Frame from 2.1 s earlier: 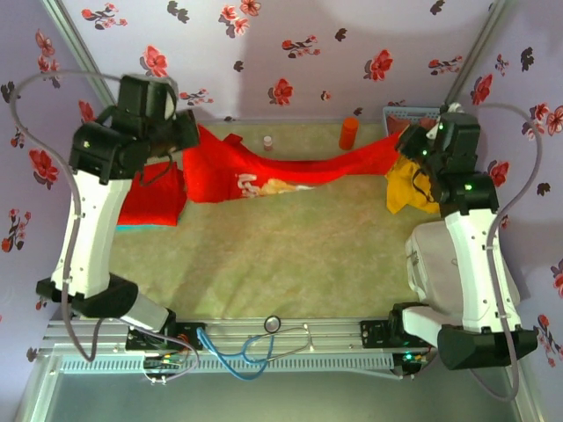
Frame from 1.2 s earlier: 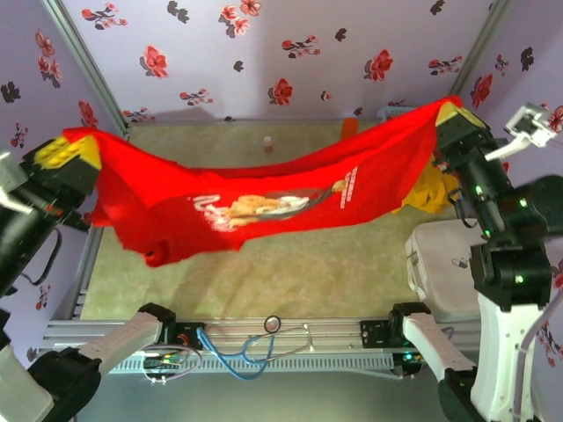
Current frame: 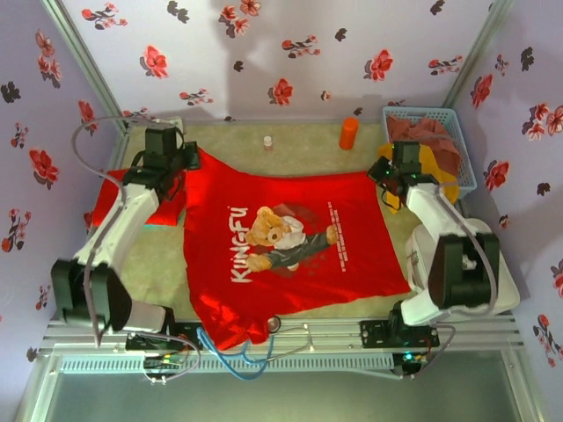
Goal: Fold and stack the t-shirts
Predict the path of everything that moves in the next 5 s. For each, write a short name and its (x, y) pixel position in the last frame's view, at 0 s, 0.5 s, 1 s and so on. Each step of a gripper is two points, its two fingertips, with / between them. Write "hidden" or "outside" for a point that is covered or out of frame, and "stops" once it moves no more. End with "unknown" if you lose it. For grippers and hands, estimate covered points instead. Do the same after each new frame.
red t-shirt with teddy bear print: (283, 240) (283, 223) (285, 235) (286, 244) stops
robot's left gripper: (188, 148)/(188, 148) (199, 114)/(199, 114) (195, 153)/(195, 153) (193, 185)/(193, 185) (191, 205)/(191, 205) (192, 226)/(192, 226) (183, 248)/(197, 238) (191, 182)/(199, 179) (198, 182)/(207, 181) (199, 185)/(205, 185) (198, 183)/(198, 183)
robot's right gripper: (378, 170)/(378, 170) (383, 148)/(383, 148) (380, 169)/(380, 169) (383, 183)/(383, 183) (383, 192)/(383, 192) (381, 196)/(384, 198) (373, 193)/(388, 202) (358, 179)/(375, 189) stops

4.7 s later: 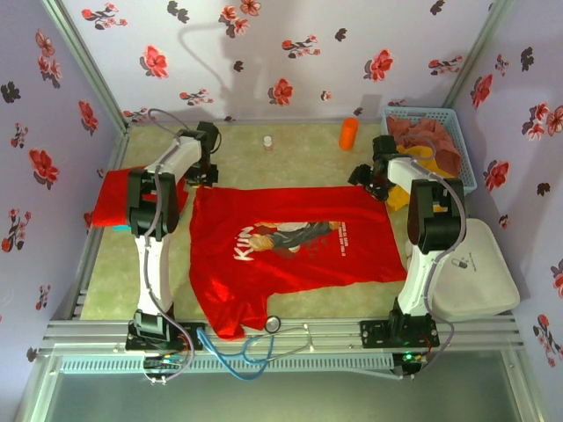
robot's left gripper: (198, 185)/(203, 185) (192, 184)/(192, 184) (175, 174)/(175, 174) (166, 181)/(176, 176) (192, 219)/(206, 215) (228, 232)/(239, 233) (225, 225)/(229, 226) (219, 226)/(232, 229) (220, 229)/(223, 230) (214, 213)/(215, 213) (207, 203)/(217, 205)
robot's right gripper: (355, 182)/(371, 192) (357, 182)/(372, 191) (362, 183)/(376, 192) (361, 179)/(378, 191) (354, 188)/(373, 199) (352, 200)/(371, 209) stops

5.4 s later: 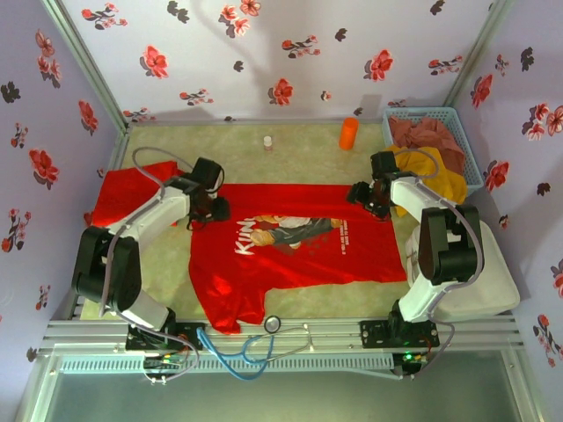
robot's left gripper: (210, 216)/(222, 214) (221, 225)/(229, 222) (223, 223)/(229, 221) (227, 222)/(227, 222) (244, 229)/(244, 229) (245, 238)/(256, 235) (207, 230)/(219, 228) (192, 232)/(205, 230) (197, 232)/(206, 232) (201, 233)/(201, 233) (202, 237)/(202, 237)

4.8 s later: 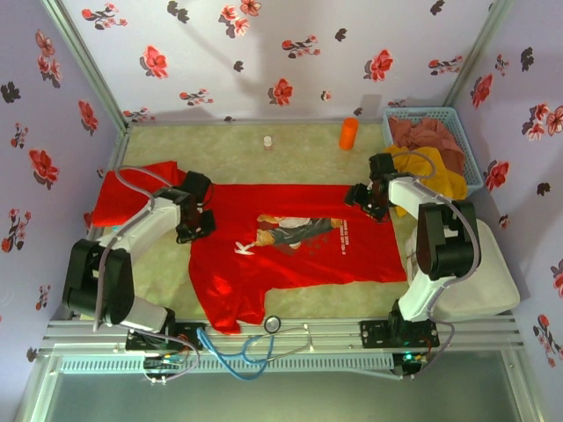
red t-shirt with teddy bear print: (286, 242) (286, 242) (286, 240) (284, 231) (283, 222) (282, 217) stops
robot's left gripper: (202, 233)/(202, 233) (194, 253)/(203, 249) (198, 217)/(210, 214) (216, 213)/(227, 211) (219, 192)/(230, 191) (220, 181)/(231, 180) (199, 198)/(216, 196) (203, 251)/(219, 249) (224, 287)/(239, 288) (223, 287)/(235, 291) (225, 289)/(234, 294)
robot's right gripper: (349, 202)/(367, 211) (349, 202)/(367, 211) (350, 200)/(371, 208) (343, 198)/(363, 204) (339, 181)/(358, 186) (341, 178)/(360, 184) (338, 174)/(362, 182) (343, 197)/(371, 206) (346, 210)/(373, 220) (350, 210)/(376, 220) (355, 212)/(380, 224)

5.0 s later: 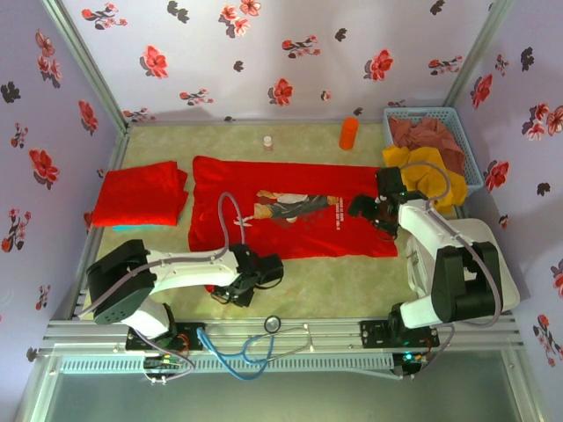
red t-shirt with teddy bear print: (281, 216) (281, 216) (282, 215) (283, 212) (283, 211) (282, 212) (283, 211) (283, 206) (283, 199) stops
robot's left gripper: (225, 289)/(234, 294) (227, 292)/(232, 295) (217, 276)/(217, 276) (185, 249)/(185, 249) (176, 244)/(176, 244) (180, 243)/(180, 243) (183, 240)/(183, 240) (187, 211)/(187, 211) (187, 184)/(187, 184) (192, 173)/(192, 173) (193, 165)/(193, 165)
robot's right gripper: (355, 211)/(380, 223) (363, 218)/(386, 232) (372, 225)/(393, 240) (376, 239)/(391, 251) (368, 245)/(383, 256) (372, 254)/(386, 263) (377, 256)/(378, 256) (377, 233)/(377, 233) (380, 221)/(380, 221) (377, 213)/(377, 213) (376, 209)/(377, 210)

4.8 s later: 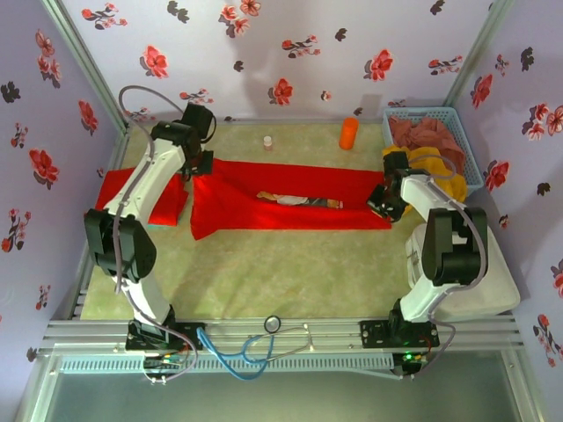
robot's left gripper: (192, 168)/(192, 168) (195, 165)/(195, 165) (198, 160)/(198, 160) (203, 156)/(204, 156) (197, 166)/(209, 167) (218, 202)/(227, 198) (224, 200)/(233, 195) (223, 203)/(231, 199) (231, 200)/(231, 200) (226, 200)/(234, 196) (224, 206)/(233, 202)
robot's right gripper: (378, 211)/(378, 211) (370, 203)/(381, 210) (363, 195)/(380, 207) (361, 197)/(377, 210) stops

